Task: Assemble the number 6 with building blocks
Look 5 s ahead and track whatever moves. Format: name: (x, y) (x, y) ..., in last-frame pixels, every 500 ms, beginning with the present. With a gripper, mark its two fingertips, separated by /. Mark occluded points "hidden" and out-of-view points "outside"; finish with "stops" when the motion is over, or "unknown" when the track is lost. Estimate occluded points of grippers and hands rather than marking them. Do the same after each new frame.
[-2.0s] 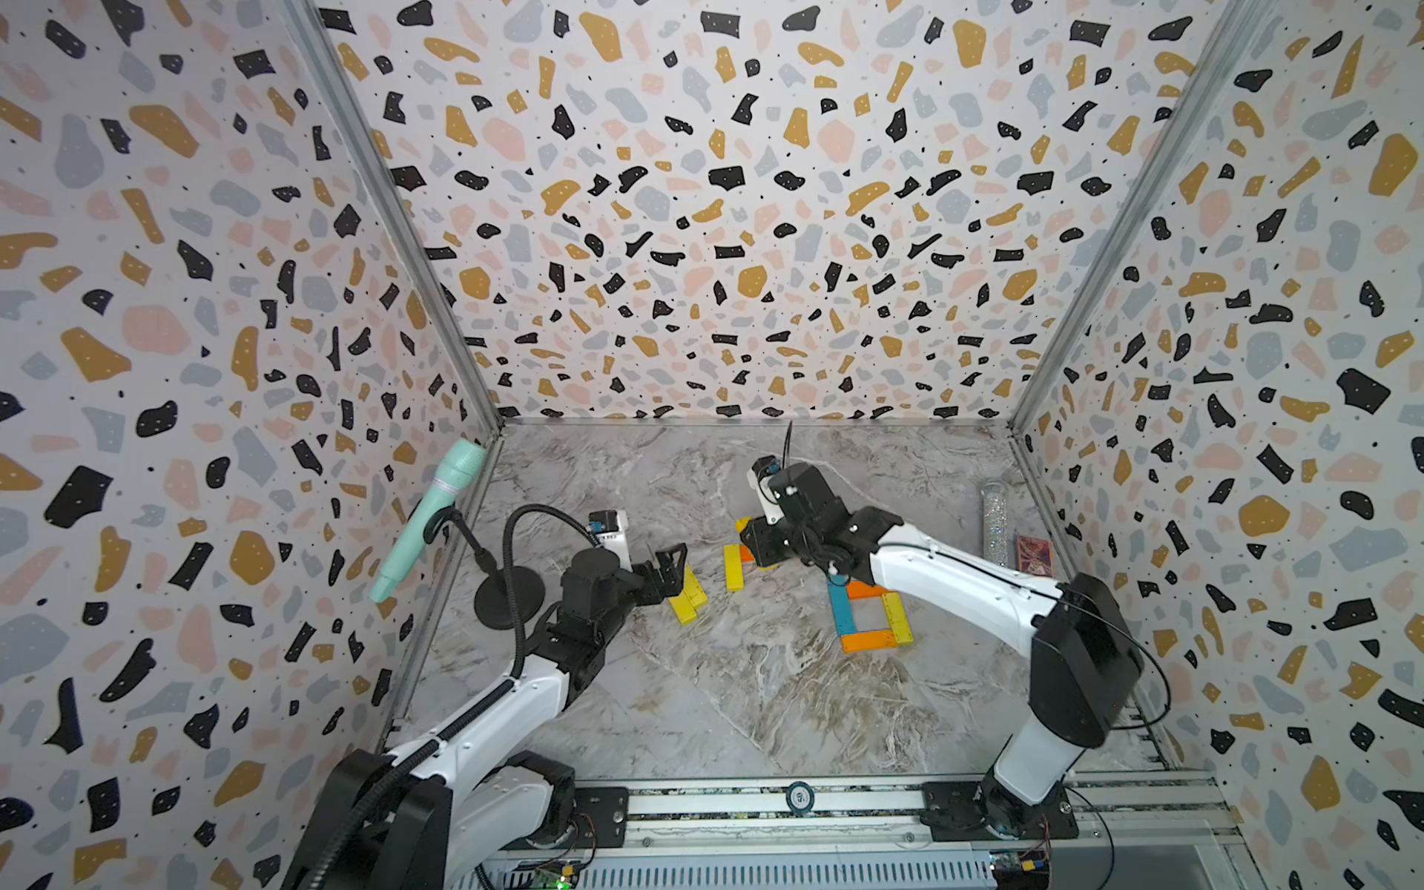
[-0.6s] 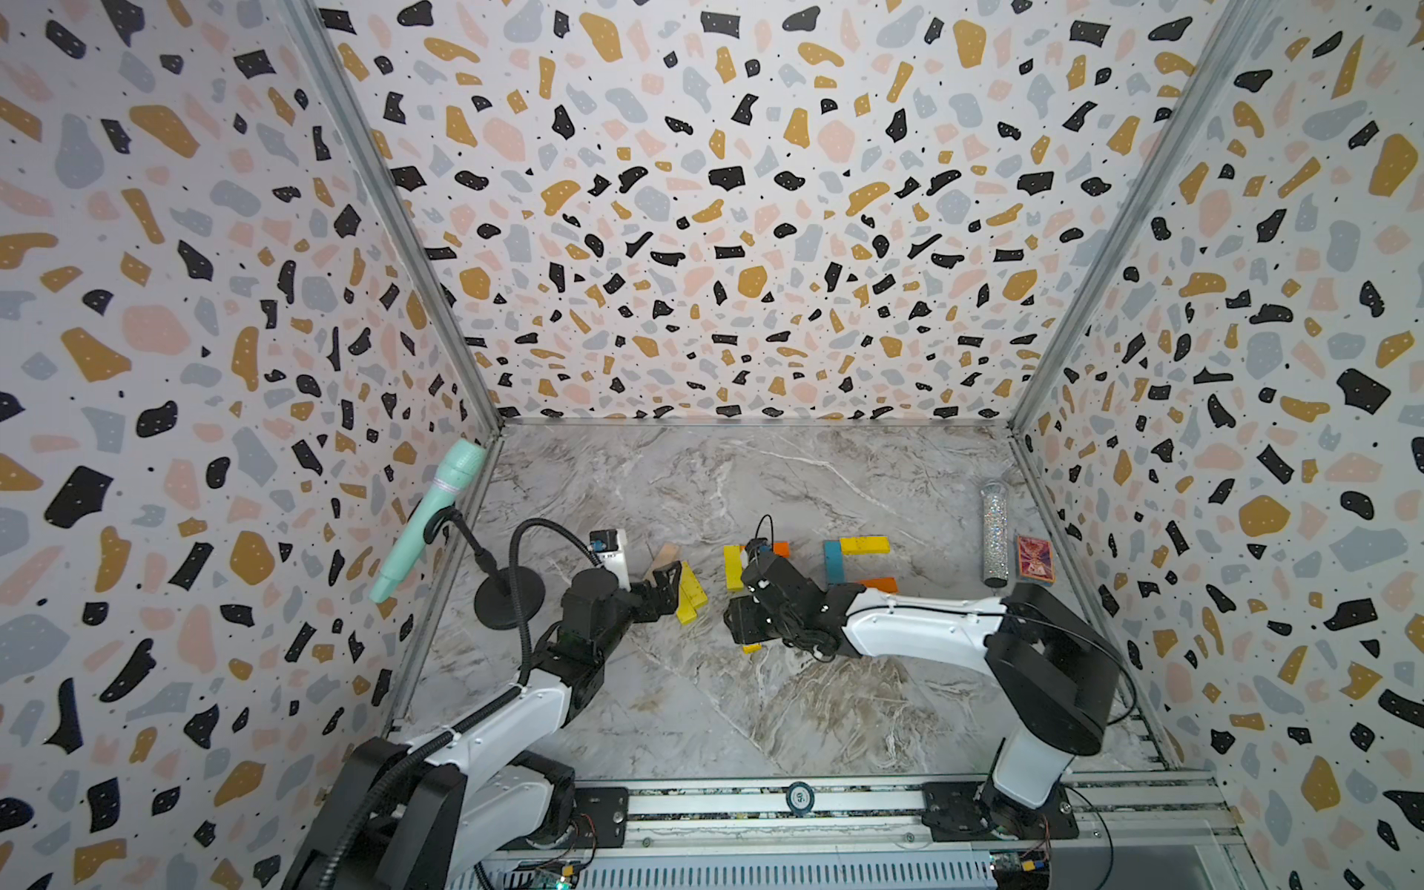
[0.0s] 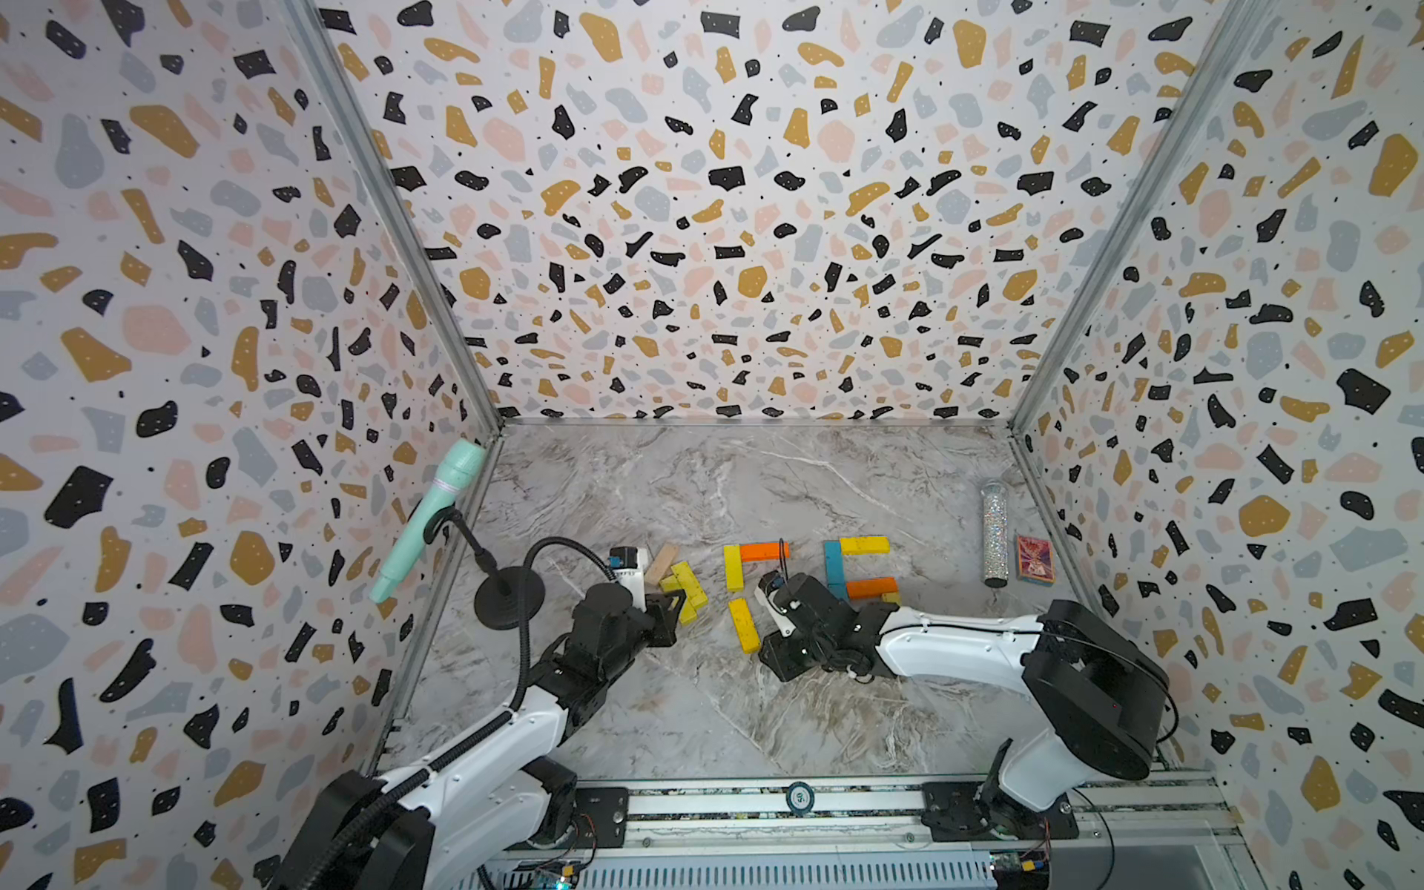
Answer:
robot's left gripper: (672, 596)/(681, 595) (678, 613)/(689, 612) (682, 625)/(691, 624) (700, 639)/(701, 639) (706, 638)/(707, 638) (715, 629)/(716, 629) (718, 627)/(719, 627) (721, 623)/(722, 623) (723, 617)/(724, 617) stops

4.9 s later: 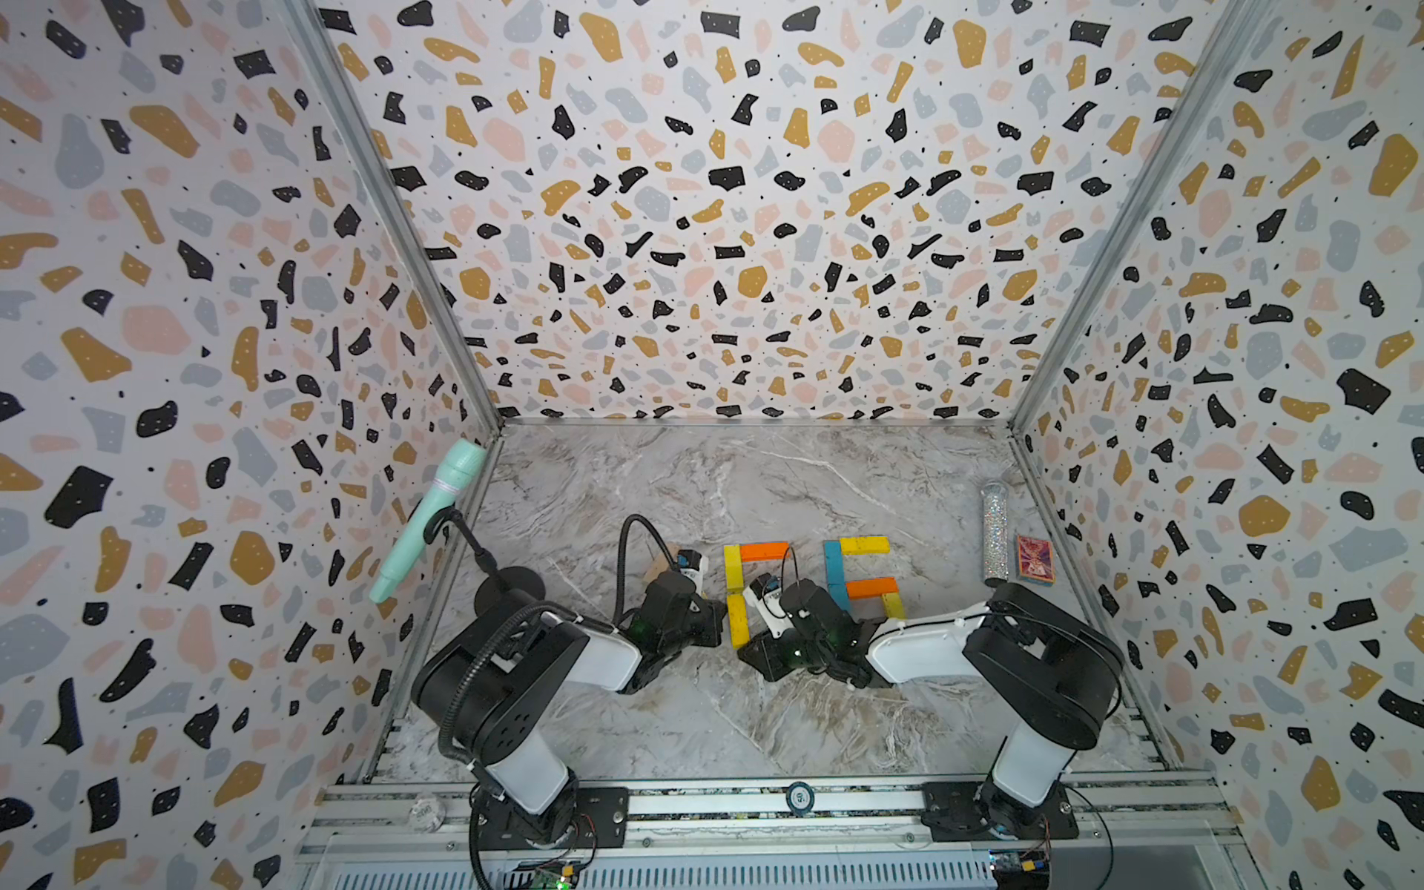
robot's left gripper: (721, 609)/(722, 609) (721, 609)/(722, 609) (721, 608)/(722, 608) (709, 602)/(710, 602) (696, 595)/(696, 595) (690, 602)/(691, 602) (686, 603)/(687, 603) (683, 603)/(684, 603) (633, 571)/(679, 567) (572, 556)/(628, 538) (577, 577)/(632, 561)
robot's right gripper: (741, 653)/(747, 650) (740, 649)/(746, 646) (738, 652)/(744, 649) (746, 657)/(753, 653) (742, 652)/(749, 649) (740, 649)/(746, 646) (740, 647)/(746, 645) (737, 645)/(743, 642) (724, 617)/(742, 605) (678, 578)/(698, 565) (667, 570)/(686, 559)

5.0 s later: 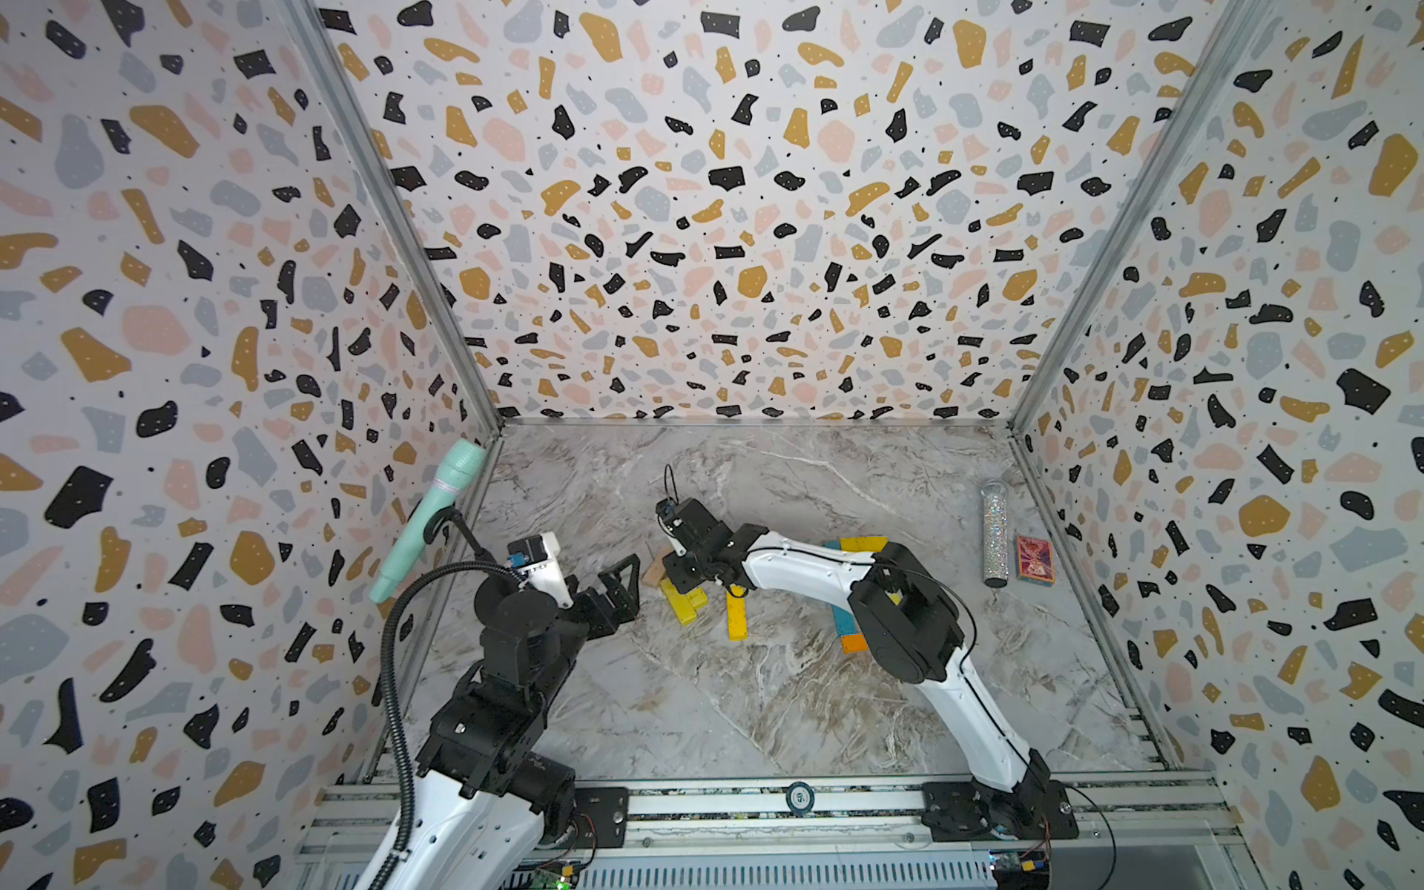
yellow block: (694, 594) (699, 594) (717, 594) (771, 599) (814, 614) (814, 622) (803, 619) (791, 614) (779, 609) (773, 603) (770, 596)
robot's left gripper: (577, 577)/(632, 561) (581, 582)/(635, 566) (583, 585)/(637, 569) (607, 579)/(660, 571) (618, 577)/(669, 569) (625, 583)/(676, 576) stops
robot's right gripper: (667, 570)/(686, 559) (669, 575)/(686, 564) (662, 578)/(675, 569) (731, 568)/(743, 557) (778, 603)/(789, 593) (769, 608)/(780, 598) (755, 607)/(768, 593) (774, 608)/(791, 599) (785, 652)/(801, 647) (787, 630)/(800, 626) (792, 612)/(807, 608)

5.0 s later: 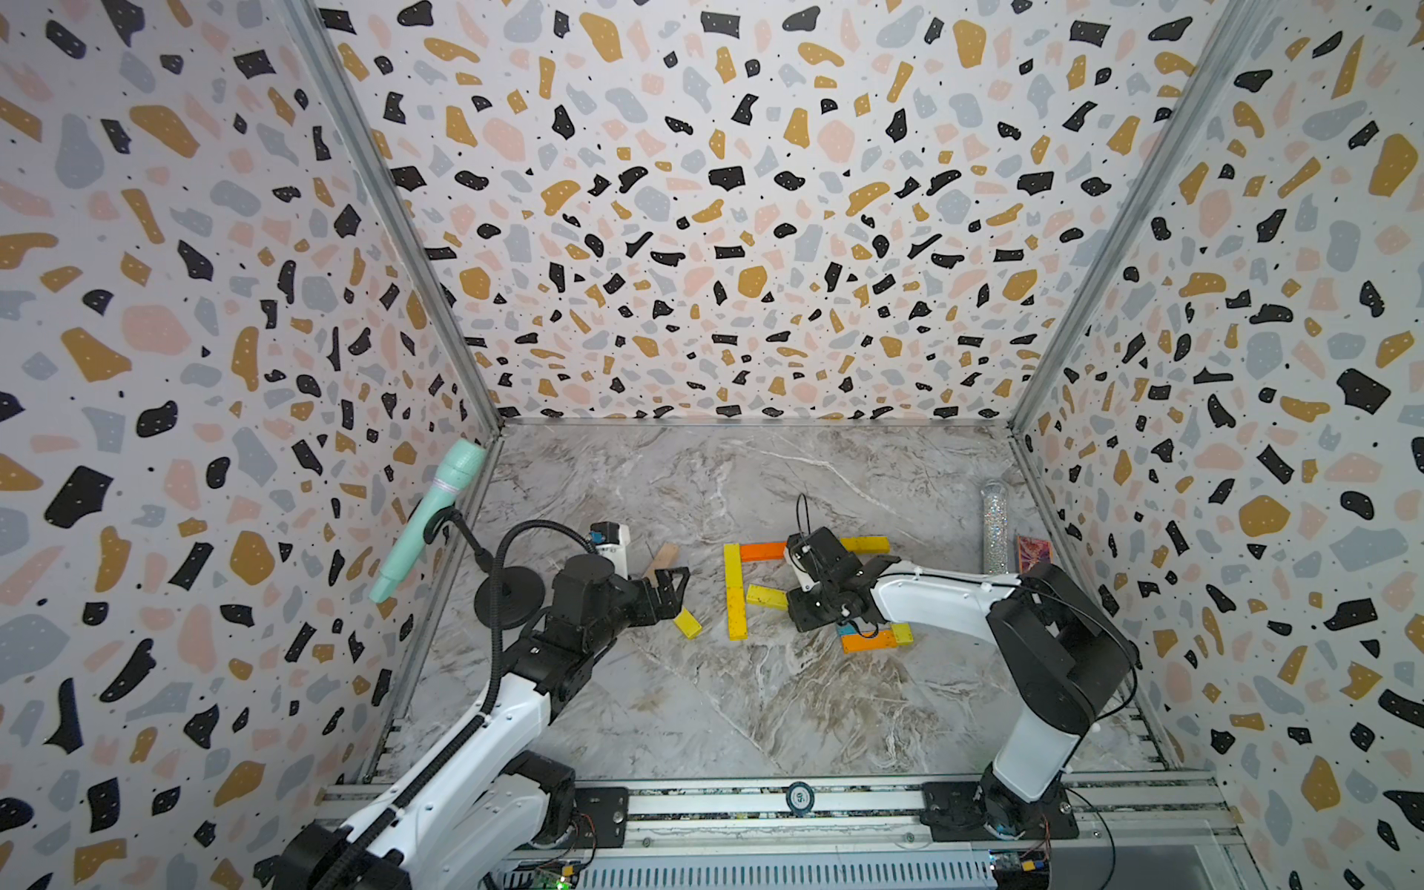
robot's left gripper: (632, 579)/(683, 574) (656, 582)/(667, 581) (674, 590)/(675, 589) (683, 594)/(683, 594) (693, 599)/(694, 599) (702, 592)/(703, 592) (703, 597)/(703, 597) (707, 600)/(708, 600) stops

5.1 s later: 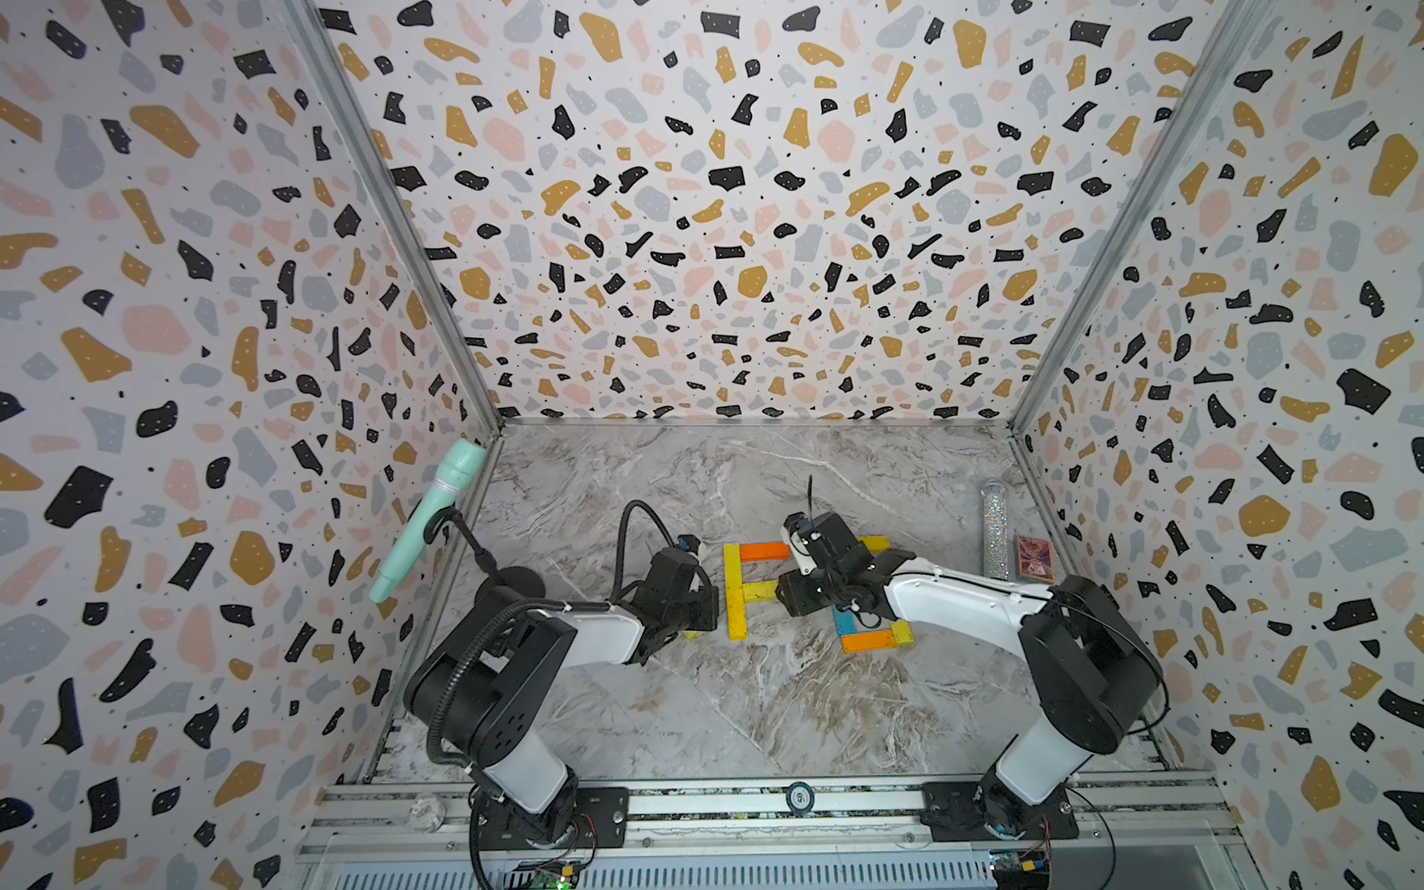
yellow block: (679, 614) (679, 614) (679, 614) (679, 614) (679, 614) (678, 613) (690, 607) (748, 606) (805, 616) hidden hidden
robot's left gripper: (715, 602)/(716, 602) (717, 599)/(718, 599) (668, 514)/(687, 515) (557, 550)/(612, 528) (551, 568)/(605, 544) (549, 573)/(601, 550) (555, 571)/(606, 549) (592, 565)/(641, 554) (614, 568)/(662, 562) stops
robot's right gripper: (778, 592)/(804, 583) (792, 583)/(814, 576) (775, 580)/(798, 567) (693, 612)/(715, 590) (665, 606)/(688, 583) (667, 625)/(689, 605) (672, 619)/(684, 609) (766, 594)/(782, 588) (798, 626)/(814, 623) (793, 629)/(808, 627) (782, 631)/(812, 626)

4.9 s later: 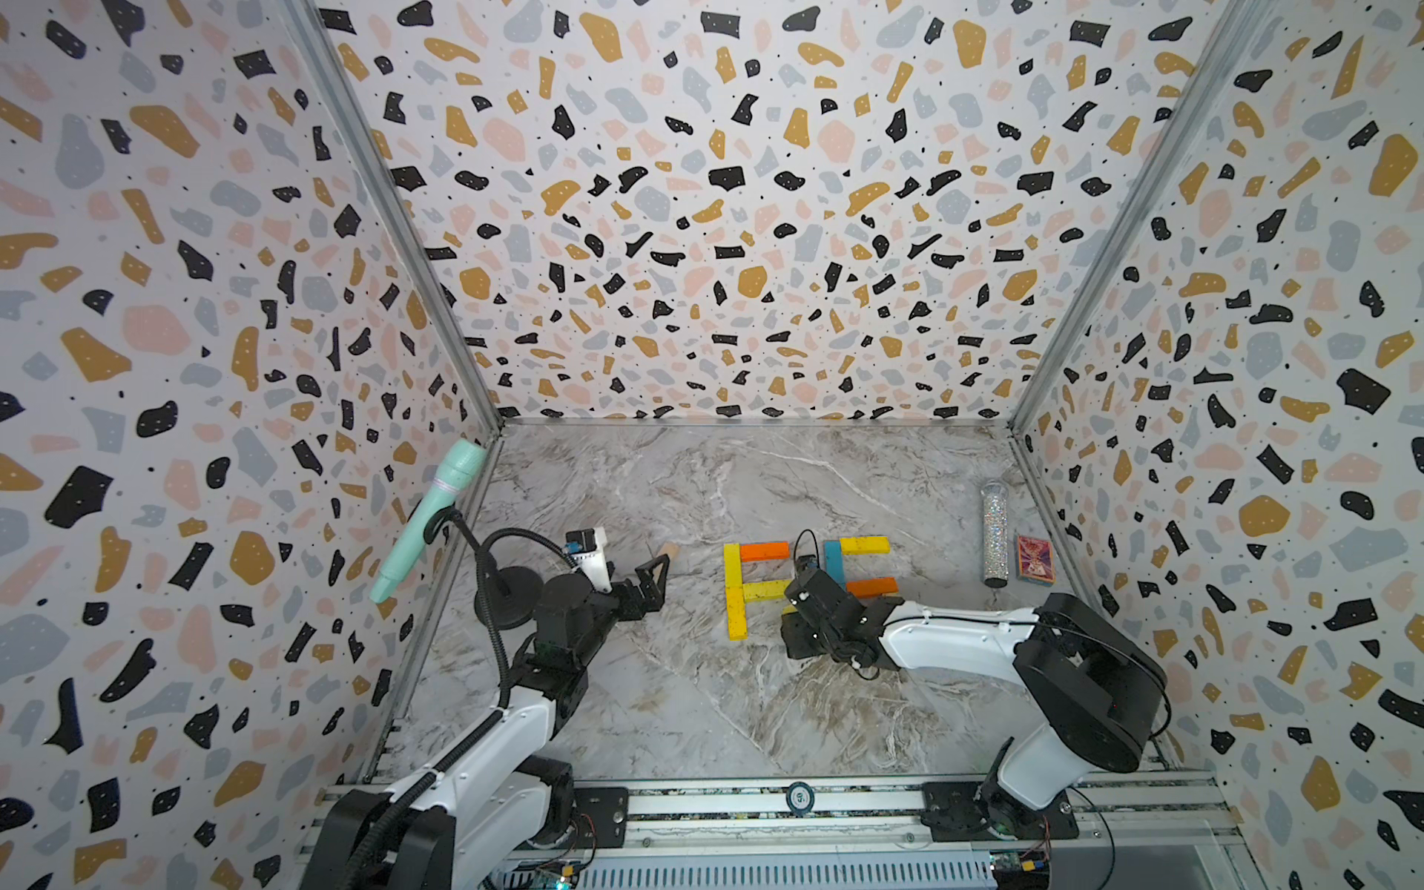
robot's left gripper: (614, 564)/(663, 560) (616, 565)/(665, 561) (624, 573)/(673, 569) (625, 583)/(674, 578) (628, 579)/(676, 575) (630, 581)/(678, 577) (628, 582)/(676, 577) (628, 583)/(676, 578) (679, 578)/(692, 578) (761, 607)/(762, 607) (776, 616)/(777, 616)
robot's right gripper: (783, 631)/(811, 627) (797, 629)/(821, 625) (802, 654)/(826, 649) (788, 655)/(818, 646) (792, 656)/(818, 650) (809, 667)/(820, 664) (807, 658)/(815, 656) (803, 654)/(812, 652) (800, 657)/(808, 655) (819, 664)/(826, 663) (816, 659)/(822, 658)

